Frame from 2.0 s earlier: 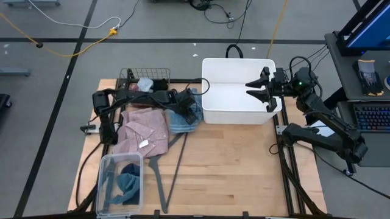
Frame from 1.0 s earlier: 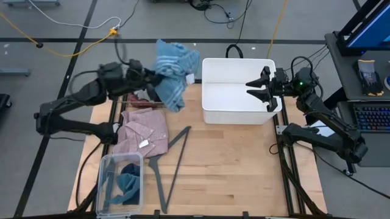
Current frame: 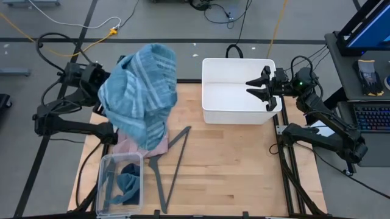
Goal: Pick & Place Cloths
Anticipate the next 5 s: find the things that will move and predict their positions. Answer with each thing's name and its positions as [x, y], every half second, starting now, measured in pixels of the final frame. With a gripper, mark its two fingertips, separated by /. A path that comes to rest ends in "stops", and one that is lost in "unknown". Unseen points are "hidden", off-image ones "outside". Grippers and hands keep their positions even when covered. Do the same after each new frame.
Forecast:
blue striped cloth: [140, 94] [197, 73] [222, 63] [241, 57] [239, 69] [237, 81] [235, 90] [235, 93] [235, 95] stops
robot's left gripper: [130, 90]/[129, 92] [182, 69]/[182, 71] [218, 52]/[219, 54] [233, 51]/[233, 53] [235, 68]/[235, 70] [232, 82]/[232, 83] [232, 80]/[235, 86] [219, 67]/[224, 76] [188, 77]/[197, 84] [172, 100]/[183, 103] [161, 117]/[171, 120]
robot's right gripper: [247, 89]/[246, 84] [247, 89]/[246, 84] [256, 86]/[256, 80] [270, 89]/[272, 84] [274, 92]/[276, 86] stops

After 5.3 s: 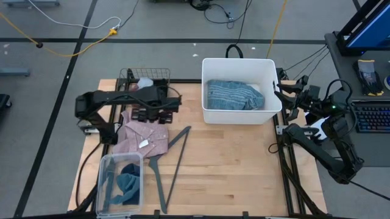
pink button-up shirt: [143, 133] [143, 133] [143, 133] [143, 133] [146, 132] [157, 124] [167, 97] [160, 80] [156, 82] [164, 81] [193, 75]
robot's left gripper: [145, 122]/[156, 123] [142, 127]/[153, 127] [147, 134]/[156, 133] [152, 131]/[153, 131] [157, 124]/[157, 124] [157, 114]/[157, 114] [161, 94]/[161, 94] [151, 80]/[151, 80] [148, 85]/[148, 85] [150, 84]/[150, 84] [188, 74]/[188, 75]

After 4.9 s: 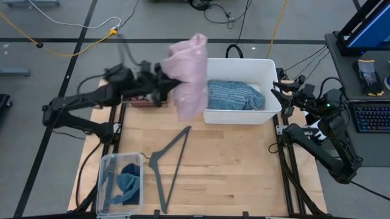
pink button-up shirt: [188, 76] [210, 71] [232, 66] [238, 71] [240, 80] [243, 88] stops
robot's left gripper: [181, 77]/[181, 78] [210, 62]/[210, 63] [230, 59]/[230, 60] [234, 71]/[234, 71] [233, 85]/[234, 86] [233, 85]/[236, 90] [223, 75]/[227, 81] [198, 80]/[201, 84] [165, 77]/[168, 79] [155, 77]/[158, 78] [160, 81]/[163, 83]
robot's right gripper: [271, 89]/[274, 84] [268, 97]/[269, 91] [271, 101]/[271, 95] [272, 101]/[272, 94] [272, 101]/[272, 94] [272, 101]/[272, 94] [276, 103]/[275, 96] [276, 106]/[275, 99] [274, 104]/[273, 98] [273, 102]/[273, 98] [267, 98]/[266, 94]

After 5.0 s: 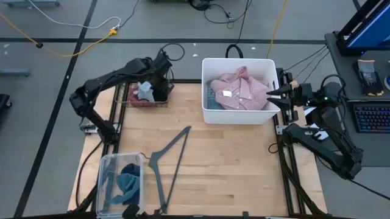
black cloth: [160, 90] [160, 90] [160, 90] [160, 90] [160, 90] [160, 90] [160, 90] [160, 89] [158, 82] [156, 75] [154, 72]
small pale blue cloth: [144, 89] [144, 89] [144, 89] [144, 89] [144, 89] [144, 89] [144, 89] [145, 89] [148, 90] [152, 90] [154, 90]
robot's left gripper: [160, 81]/[163, 83] [160, 82]/[164, 86] [159, 84]/[164, 89] [158, 85]/[163, 91] [158, 88]/[164, 92] [159, 89]/[165, 93] [160, 90]/[163, 92] [160, 88]/[161, 88] [152, 76]/[152, 76] [148, 67]/[148, 67] [148, 60]/[148, 60]

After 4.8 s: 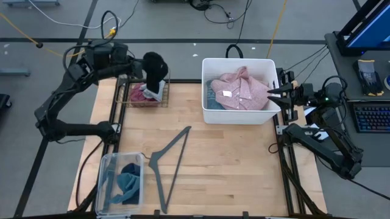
black cloth: [155, 71] [147, 78] [143, 83] [140, 84] [137, 85] [137, 88] stops
robot's left gripper: [148, 60]/[148, 60] [141, 65]/[141, 65] [143, 73]/[143, 73] [126, 75]/[126, 75] [134, 79]/[134, 79] [134, 85]/[135, 86] [134, 86]/[138, 87] [133, 89]/[142, 92] [148, 72]/[158, 73] [144, 75]/[153, 76] [138, 80]/[147, 80]

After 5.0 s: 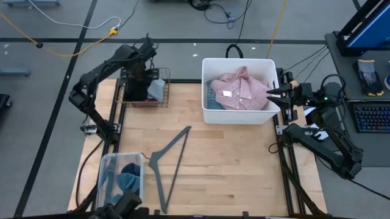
robot's left gripper: [138, 80]/[147, 80] [144, 90]/[153, 89] [160, 76]/[167, 79] [164, 88]/[170, 95] [164, 102]/[168, 110] [166, 108]/[170, 116] [166, 106]/[170, 114] [165, 104]/[169, 112] [164, 112]/[168, 121] [154, 113]/[156, 121] [152, 116]/[154, 124]
robot's right gripper: [267, 96]/[267, 92] [267, 97]/[266, 92] [264, 98]/[264, 94] [268, 98]/[268, 95] [268, 105]/[268, 105] [271, 101]/[271, 101] [261, 105]/[261, 105] [255, 116]/[255, 116] [252, 125]/[252, 125] [254, 127]/[254, 127] [251, 127]/[251, 127]

